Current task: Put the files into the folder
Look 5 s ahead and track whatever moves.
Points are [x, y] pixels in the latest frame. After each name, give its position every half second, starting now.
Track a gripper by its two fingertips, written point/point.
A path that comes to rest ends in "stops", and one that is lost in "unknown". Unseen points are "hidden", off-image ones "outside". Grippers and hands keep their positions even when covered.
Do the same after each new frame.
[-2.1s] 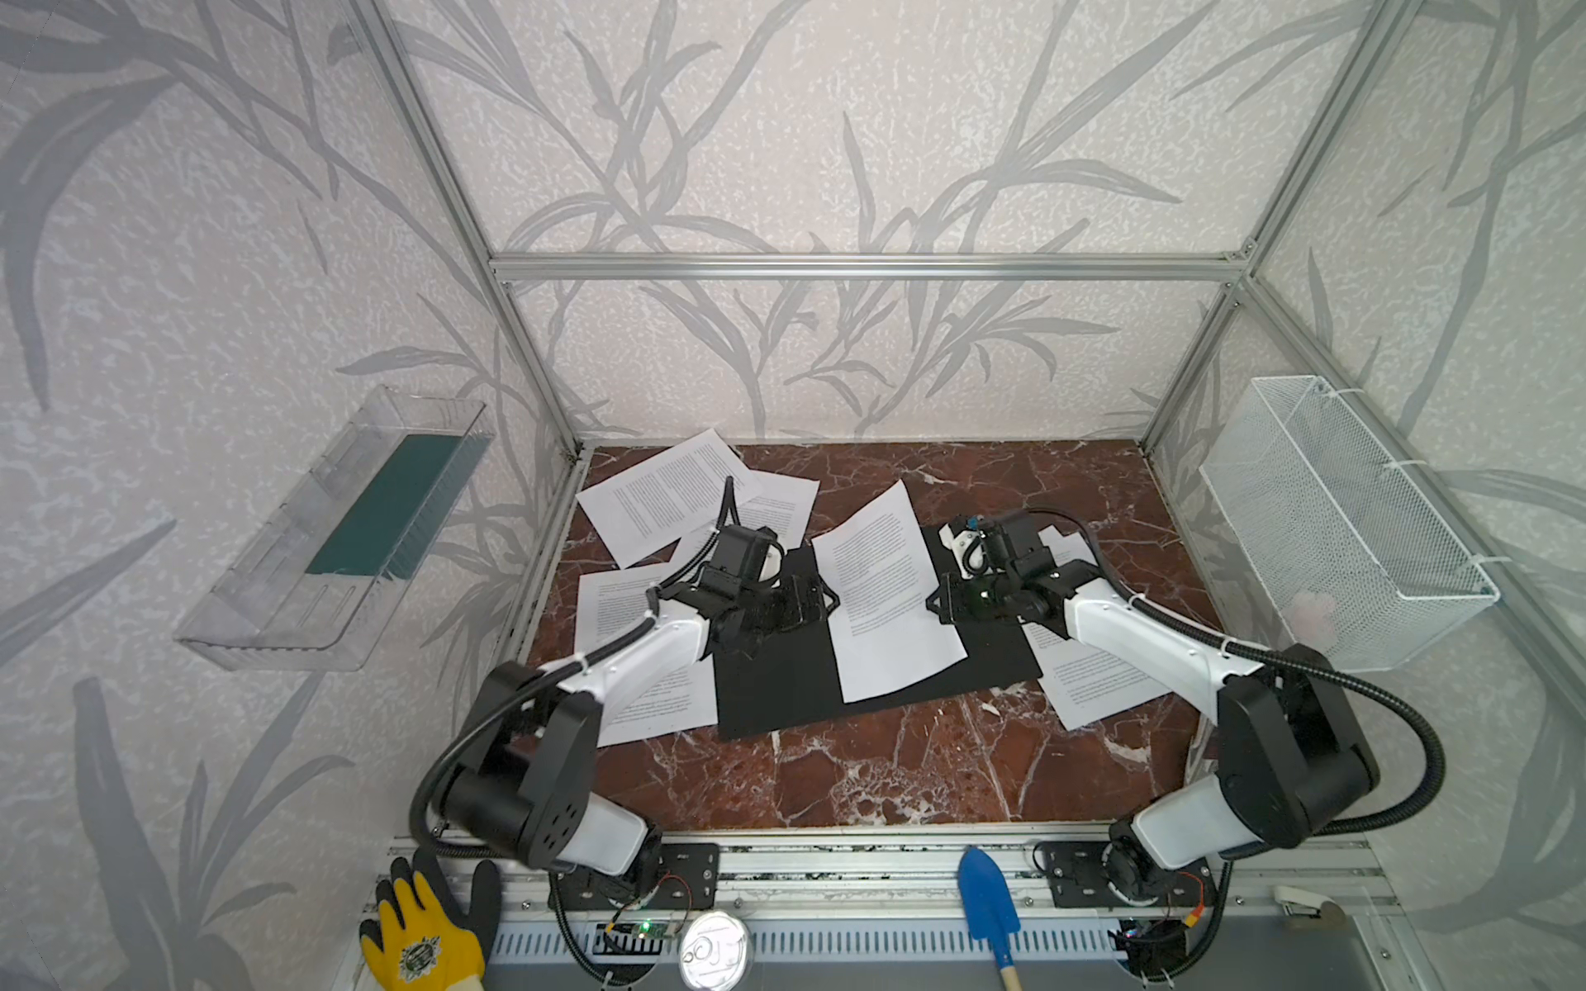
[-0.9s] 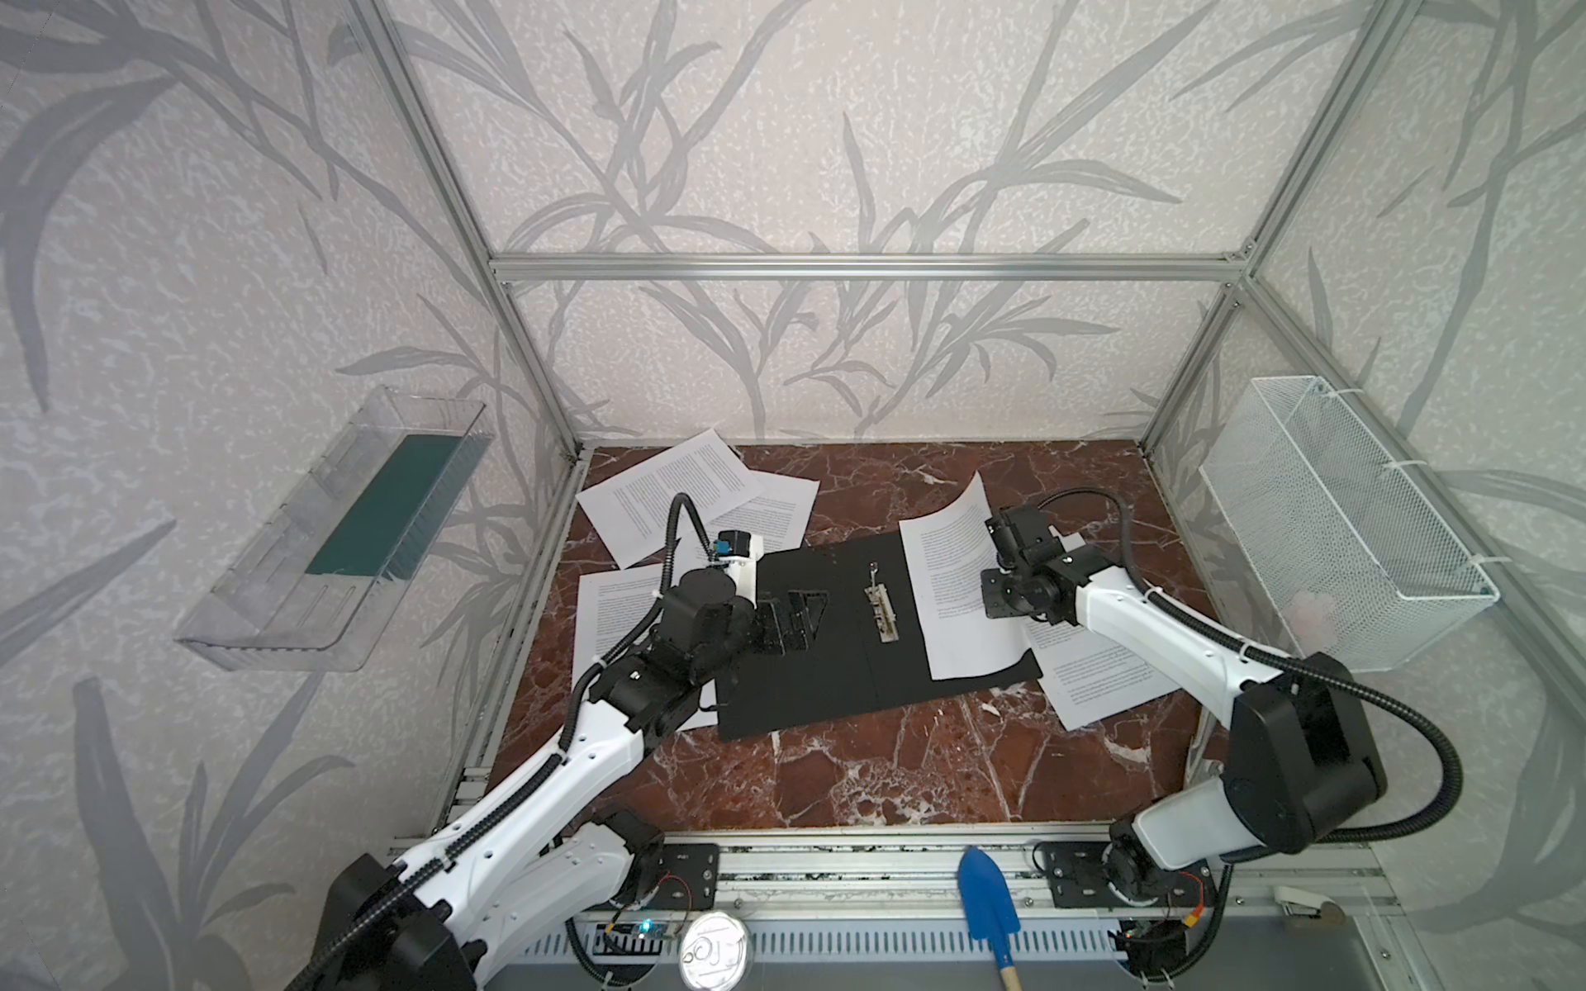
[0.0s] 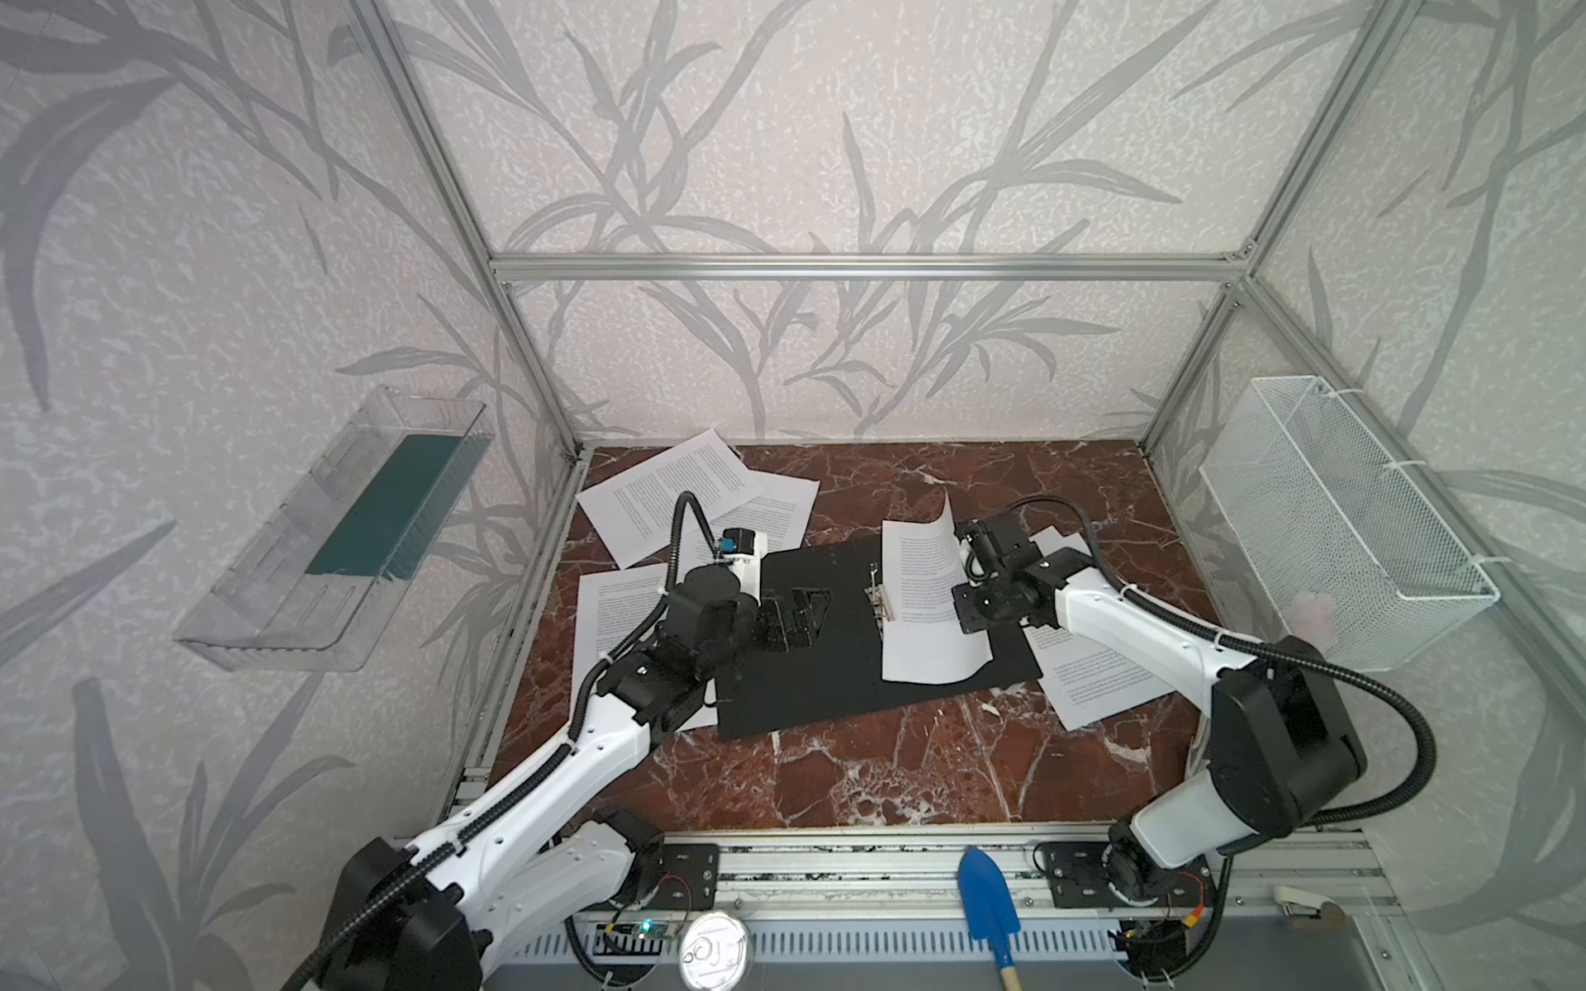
robot's left gripper: [779, 593]/[830, 595] [779, 591]/[831, 592] [778, 592]/[830, 594] [779, 593]/[830, 594] [779, 593]/[830, 594] [779, 593]/[830, 594] [771, 595]/[823, 593] [674, 628]/[733, 605] [619, 674]/[672, 633] [581, 694]/[620, 640] [559, 712]/[584, 651]
robot's right gripper: [968, 606]/[968, 606] [981, 610]/[981, 610] [981, 608]/[981, 608] [981, 613]/[982, 613] [985, 614]/[985, 614] [973, 617]/[999, 608] [980, 610]/[1039, 601] [925, 605]/[981, 593] [831, 661]/[876, 632] [819, 681]/[860, 652] [814, 688]/[854, 658]

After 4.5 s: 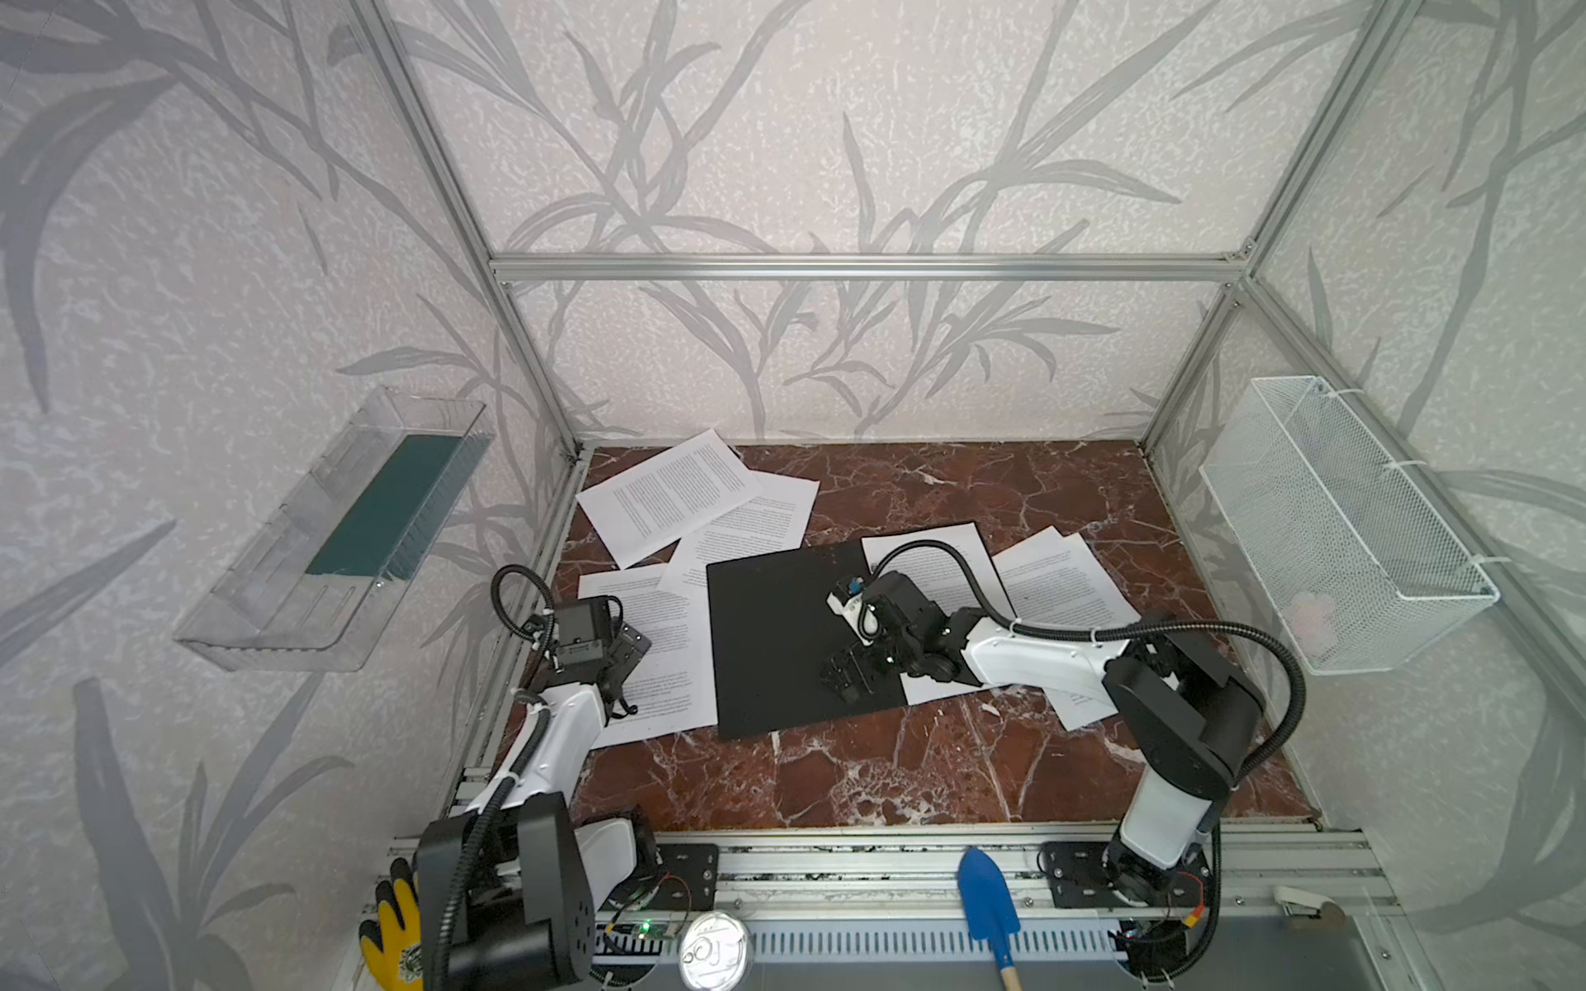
printed paper sheet: [644, 652] [652, 647] [659, 642] [666, 640] [671, 641] [676, 642] [678, 641] [679, 639] [721, 617] [779, 587] [831, 572]
robot's left gripper: [583, 693]/[623, 640] [560, 713]/[585, 652] [575, 677]/[593, 624] [621, 676]/[630, 630] [640, 669]/[645, 625] [642, 695]/[651, 653] [648, 689]/[655, 656] [655, 685]/[657, 670] [659, 644]/[659, 644] [692, 560]/[692, 560] [912, 542]/[912, 542]
robot's right gripper: [820, 679]/[861, 650] [815, 689]/[855, 659] [808, 685]/[847, 655] [805, 684]/[844, 655] [805, 684]/[844, 655] [806, 685]/[845, 655] [806, 685]/[846, 656] [807, 686]/[846, 656] [827, 672]/[869, 642] [947, 587]/[999, 583] [982, 591]/[1033, 600]

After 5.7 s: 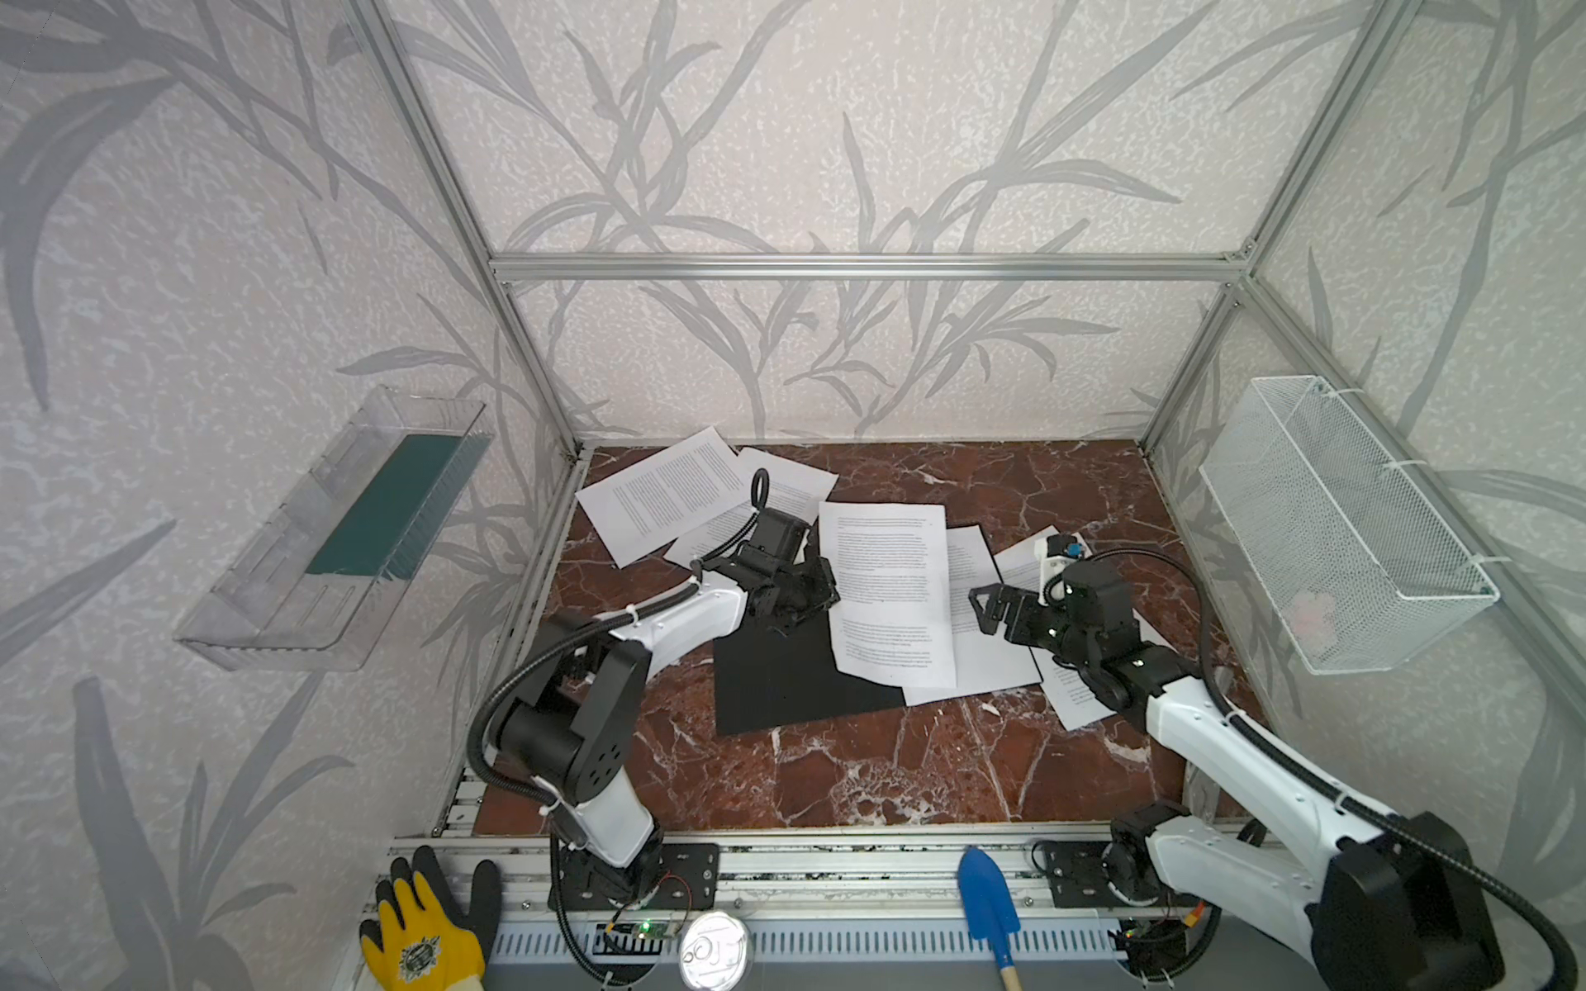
printed paper sheet: [887, 595] [875, 609] [867, 608] [867, 605] [867, 605] [875, 602] [937, 592] [955, 597] stops
robot's left gripper: [842, 597]/[842, 597] [820, 622]/[820, 622] [817, 626]/[817, 626] [823, 622]/[823, 622] [824, 626]/[824, 626] [811, 618]/[835, 606] [806, 601]/[847, 602] stops
robot's right gripper: [971, 594]/[1020, 604] [940, 602]/[984, 607] [921, 611]/[963, 615] [887, 603]/[917, 604] [893, 601]/[901, 601] [906, 594]/[906, 594] [971, 574]/[971, 574] [982, 585]/[982, 585] [974, 587]/[974, 587] stops

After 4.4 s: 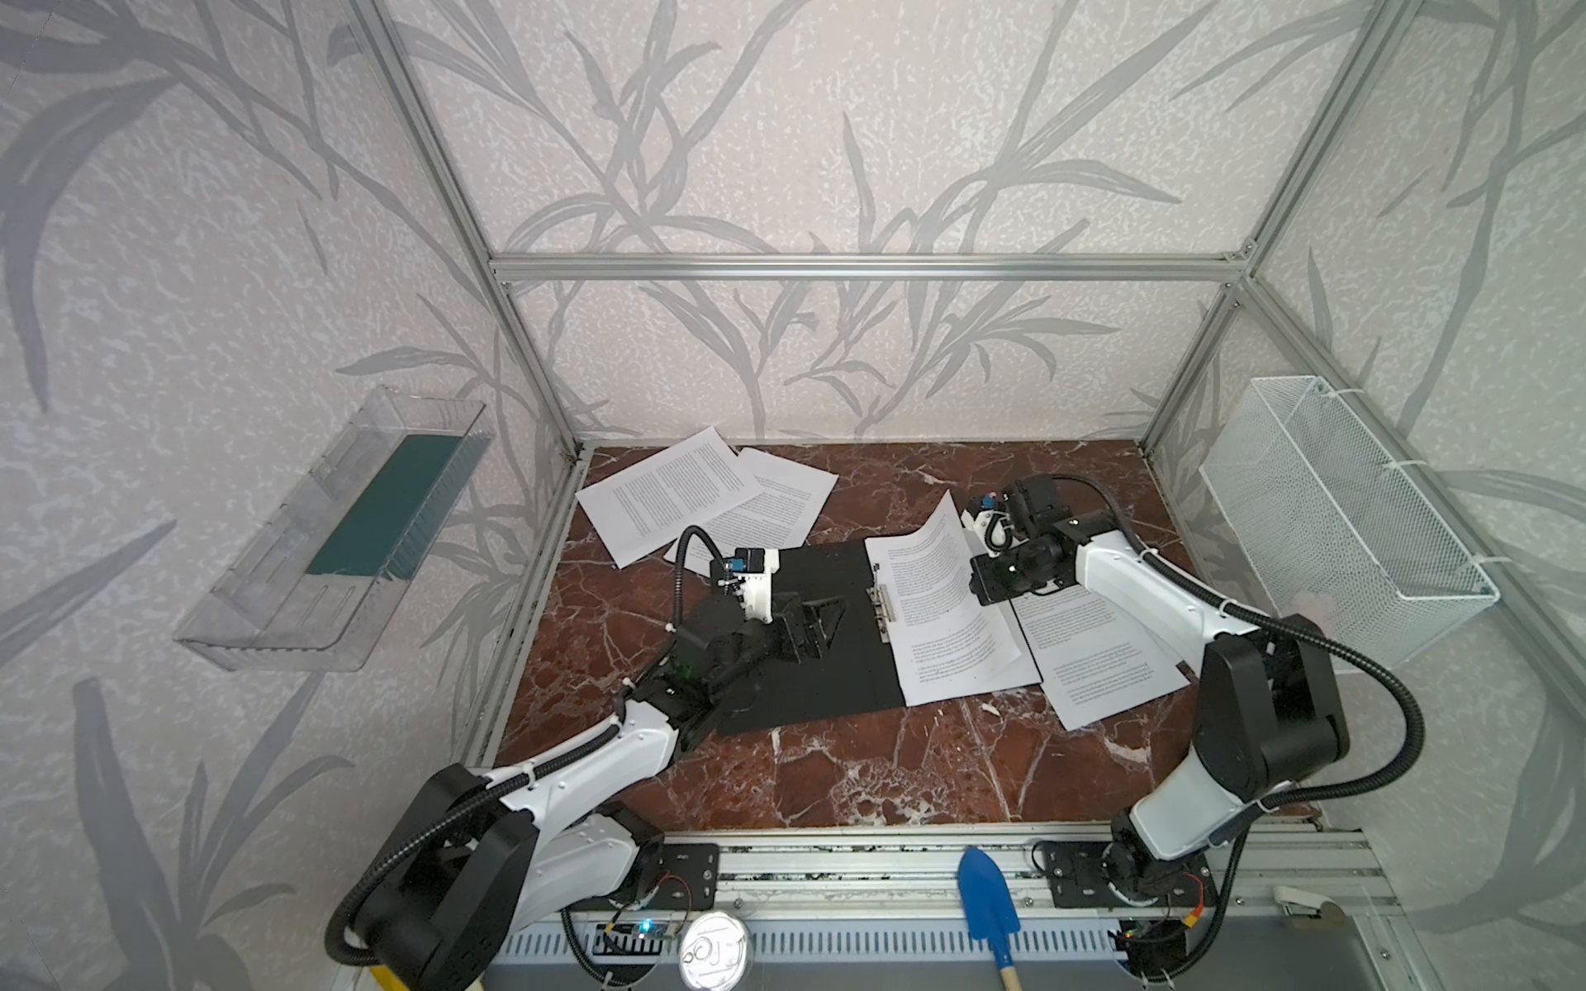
robot's left gripper: [802, 596]/[845, 603] [802, 595]/[845, 602] [801, 595]/[845, 601] [801, 595]/[845, 601] [798, 594]/[841, 598] [742, 597]/[792, 583] [690, 601]/[743, 573] [640, 598]/[676, 562] [611, 570]/[646, 536] [603, 551]/[629, 518] [639, 536]/[650, 502]
robot's right gripper: [971, 587]/[971, 587] [969, 587]/[969, 587] [959, 596]/[976, 591] [958, 586]/[996, 577] [969, 547]/[1015, 541] [986, 542]/[1041, 548] [932, 649]/[978, 641] [895, 655]/[940, 633] [890, 656]/[933, 634] stops

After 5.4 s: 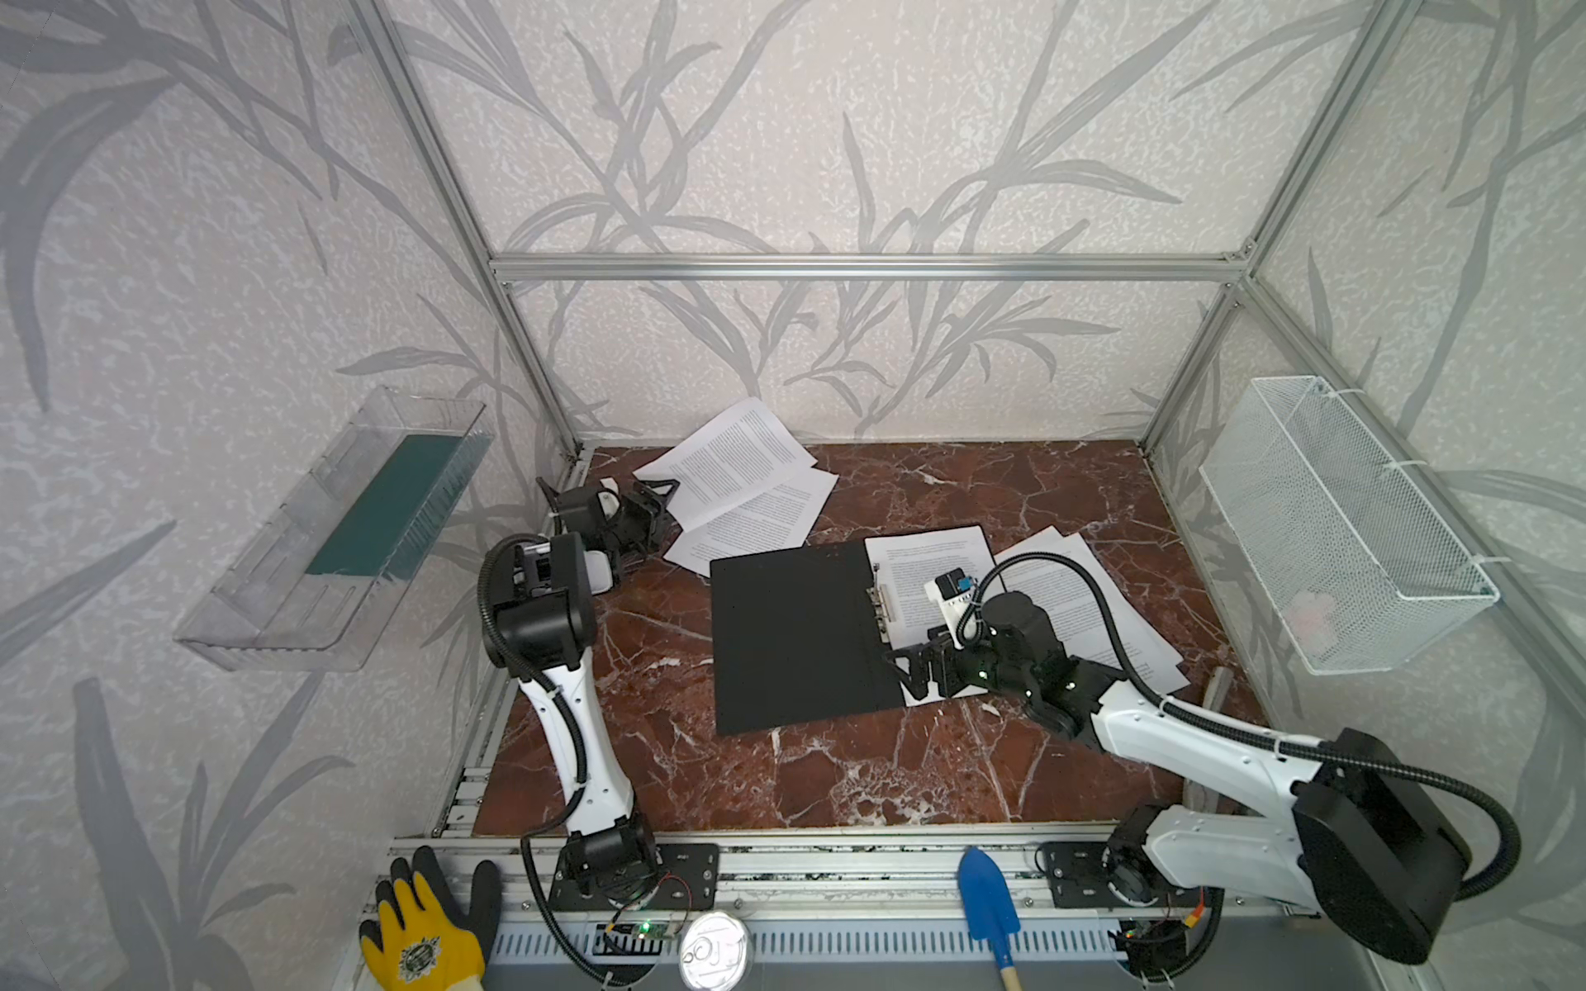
printed paper sheet: [724, 463] [741, 458] [757, 452] [773, 443] [782, 440] [791, 453] [806, 485] [834, 511] [871, 549] [873, 573] [852, 582]
robot's left gripper: [671, 513]/[676, 482] [688, 503]/[691, 479] [694, 487]/[697, 471] [711, 488]/[713, 466] [723, 470]/[725, 458] [728, 468]/[728, 468] [756, 453]/[756, 453] [820, 499]/[820, 499] [847, 547]/[848, 547] [797, 622]/[797, 622] [797, 615]/[798, 615]
robot's right gripper: [884, 658]/[925, 635] [883, 657]/[924, 635] [883, 658]/[924, 635] [883, 658]/[924, 635] [883, 658]/[924, 635] [885, 656]/[926, 634] [896, 651]/[940, 633] [933, 627]/[978, 622] [932, 631]/[972, 628] [927, 656]/[966, 661] [885, 665]/[924, 674]

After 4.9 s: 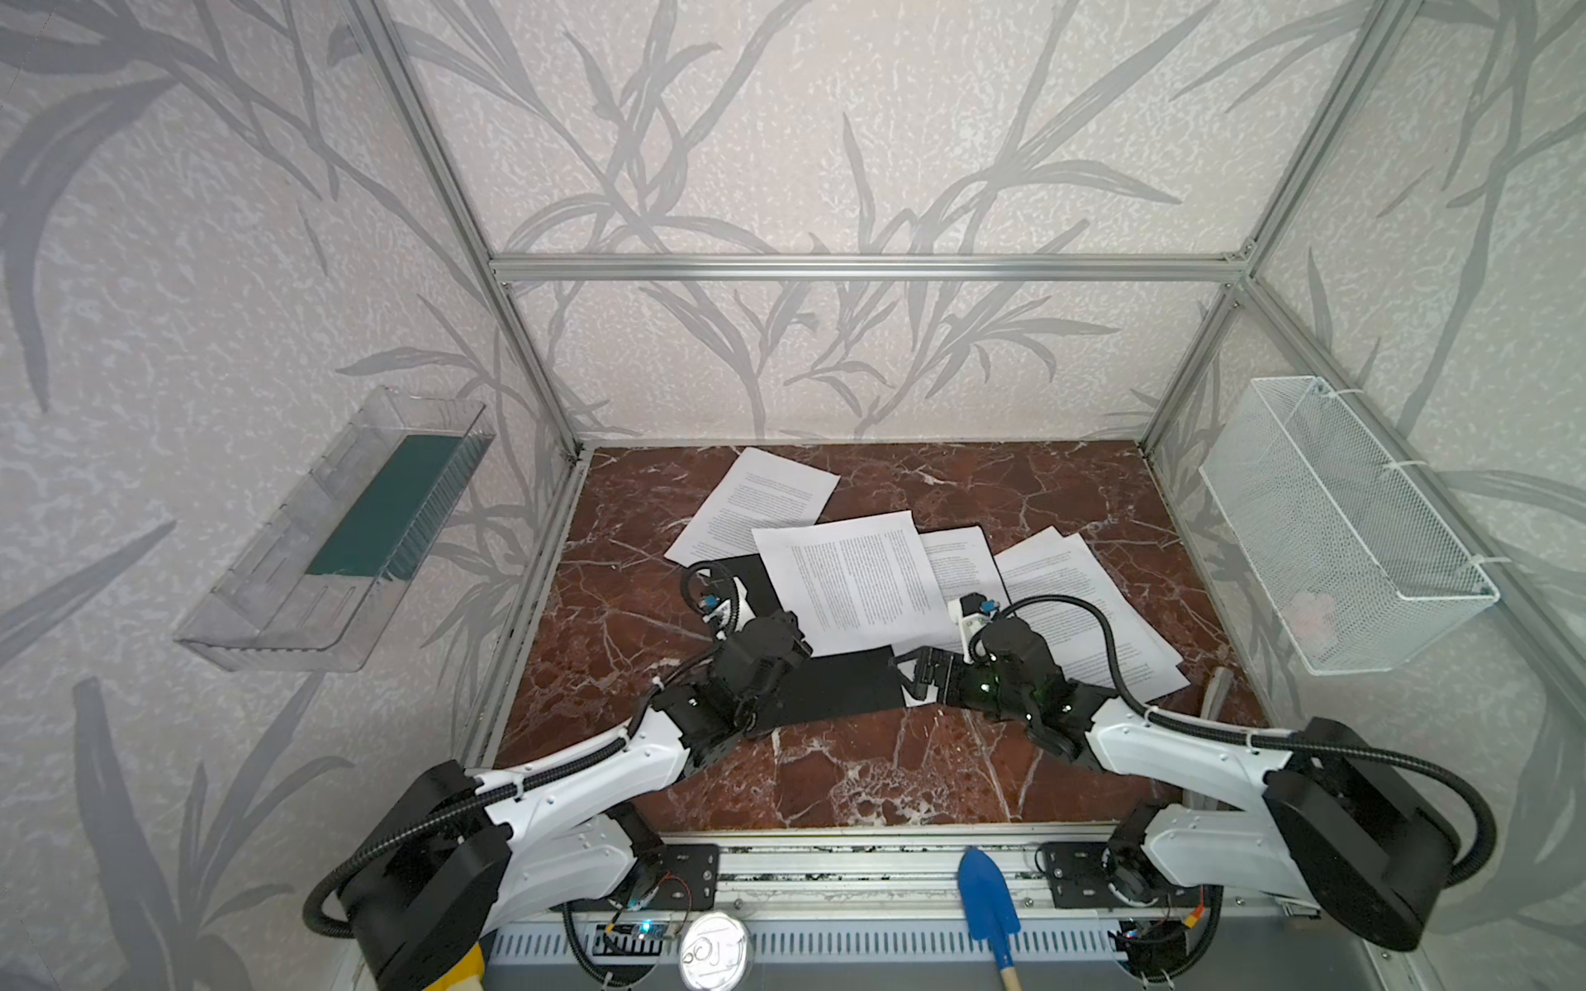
printed paper sheet: [852, 582] [850, 582] [846, 586] [842, 588] [842, 591] [843, 595] [845, 595] [852, 599] [859, 602] [881, 600] [938, 625]
robot's left gripper: [795, 616]/[795, 616] [801, 612]/[801, 612] [799, 615]/[799, 615] [796, 623]/[796, 623] [790, 630]/[790, 630] [787, 640]/[787, 640] [786, 648]/[786, 648] [777, 656]/[799, 636] [775, 615]/[827, 603] [751, 642]/[809, 650] [739, 643]/[797, 653]
robot's right gripper: [890, 665]/[928, 673] [863, 648]/[894, 665] [855, 634]/[876, 654] [865, 622]/[879, 638] [874, 623]/[883, 635] [877, 624]/[882, 632] [878, 625]/[881, 629] [881, 626]/[881, 626] [888, 617]/[888, 617] [901, 596]/[901, 596] [981, 610]/[981, 610]

